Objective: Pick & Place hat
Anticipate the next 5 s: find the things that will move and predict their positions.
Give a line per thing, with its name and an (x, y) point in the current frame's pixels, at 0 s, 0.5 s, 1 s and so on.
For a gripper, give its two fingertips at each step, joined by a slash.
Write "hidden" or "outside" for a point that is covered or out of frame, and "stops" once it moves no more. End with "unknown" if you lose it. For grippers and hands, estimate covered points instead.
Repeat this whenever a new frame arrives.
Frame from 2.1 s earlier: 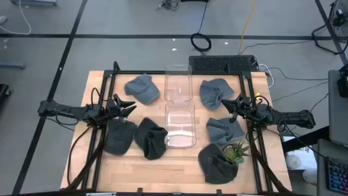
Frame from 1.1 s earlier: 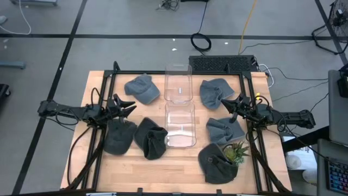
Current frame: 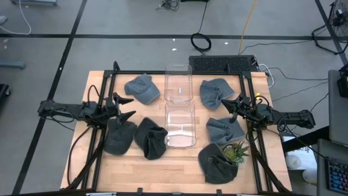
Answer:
robot's left gripper: (134, 100)/(136, 112) (130, 92)/(132, 106) (134, 90)/(137, 105) (132, 91)/(135, 107) (133, 95)/(133, 111) (142, 101)/(138, 117) (145, 98)/(140, 111) (150, 102)/(143, 113) (151, 107)/(145, 118) (151, 116)/(145, 126) (149, 120)/(146, 127)

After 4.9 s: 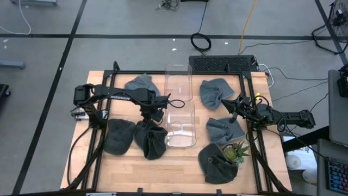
black baseball cap: (151, 138) (151, 138) (146, 136) (155, 134) (176, 124) (197, 103) (200, 82) (200, 81) (197, 59) (194, 46) (194, 47)
robot's left gripper: (150, 119)/(145, 128) (145, 124)/(144, 124) (138, 120)/(138, 121) (144, 117)/(144, 117) (159, 111)/(159, 111) (175, 99)/(175, 99) (181, 85)/(181, 85) (181, 84)/(181, 85) (179, 67)/(179, 68) (176, 58)/(176, 59) (174, 60)/(175, 60)
robot's right gripper: (220, 102)/(220, 102) (220, 102)/(220, 102) (220, 102)/(220, 102) (220, 102)/(220, 102) (220, 102)/(220, 102) (220, 102)/(220, 102) (222, 100)/(222, 100) (224, 100)/(224, 98) (224, 90)/(226, 81) (206, 77)/(211, 68) (194, 74)/(199, 65)

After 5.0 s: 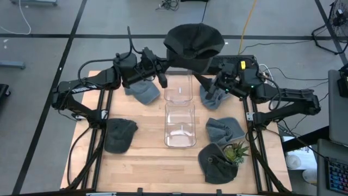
black baseball cap: (194, 47) (194, 49) (201, 60) (199, 81) (198, 101) (196, 111) (194, 114) (191, 115) (187, 112) (177, 95) (173, 70)
robot's left gripper: (174, 60)/(175, 60) (175, 61)/(175, 62) (170, 69)/(171, 76) (164, 63)/(166, 78) (166, 75)/(167, 91) (165, 98)/(164, 114) (171, 104)/(168, 119) (172, 118)/(171, 120) (171, 107)/(171, 107) (171, 81)/(171, 81) (165, 52)/(165, 52)
robot's right gripper: (194, 74)/(199, 65) (199, 65)/(199, 65) (206, 74)/(206, 74) (205, 94)/(205, 94) (212, 111)/(212, 111) (207, 115)/(207, 115) (206, 118)/(206, 118) (206, 118)/(206, 118) (205, 113)/(203, 112) (223, 107)/(217, 104) (220, 78)/(218, 73)

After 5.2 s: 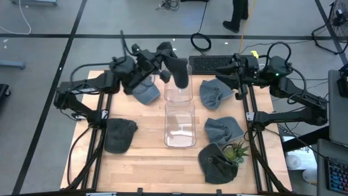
black baseball cap: (175, 63) (182, 65) (181, 65) (181, 66) (181, 70) (181, 71) (182, 70) (182, 71) (180, 75) stops
robot's left gripper: (167, 49)/(167, 49) (174, 51)/(174, 51) (171, 50)/(171, 50) (173, 55)/(173, 55) (174, 59)/(174, 59) (179, 55)/(182, 57) (172, 56)/(177, 59) (171, 56)/(175, 59) (166, 52)/(173, 57) (183, 63)/(190, 71) (193, 88)/(194, 91)
robot's right gripper: (216, 75)/(216, 70) (215, 76)/(214, 70) (215, 76)/(214, 70) (214, 76)/(214, 71) (210, 77)/(210, 72) stops

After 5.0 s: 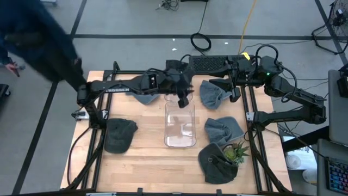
robot's left gripper: (193, 88)/(194, 91) (185, 95)/(185, 95) (156, 99)/(156, 99) (131, 115)/(131, 115) (114, 134)/(114, 134) (114, 137)/(114, 137) (116, 126)/(116, 126) (113, 118)/(113, 118) (111, 111)/(111, 112) (117, 105)/(116, 113) (120, 108)/(119, 117)

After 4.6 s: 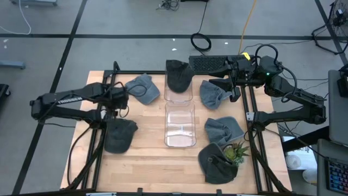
black baseball cap: (120, 135) (120, 135) (120, 135) (120, 135) (120, 135) (120, 135) (121, 133) (131, 131) (140, 127) (146, 113) (148, 102)
robot's left gripper: (117, 105)/(116, 113) (120, 108)/(119, 117) (123, 110)/(121, 119) (123, 113)/(119, 121) (122, 115)/(118, 123) (126, 117)/(122, 125) (125, 121)/(122, 125) (133, 120)/(132, 120) (143, 111)/(142, 111) (143, 106)/(142, 107) (138, 98)/(138, 98)

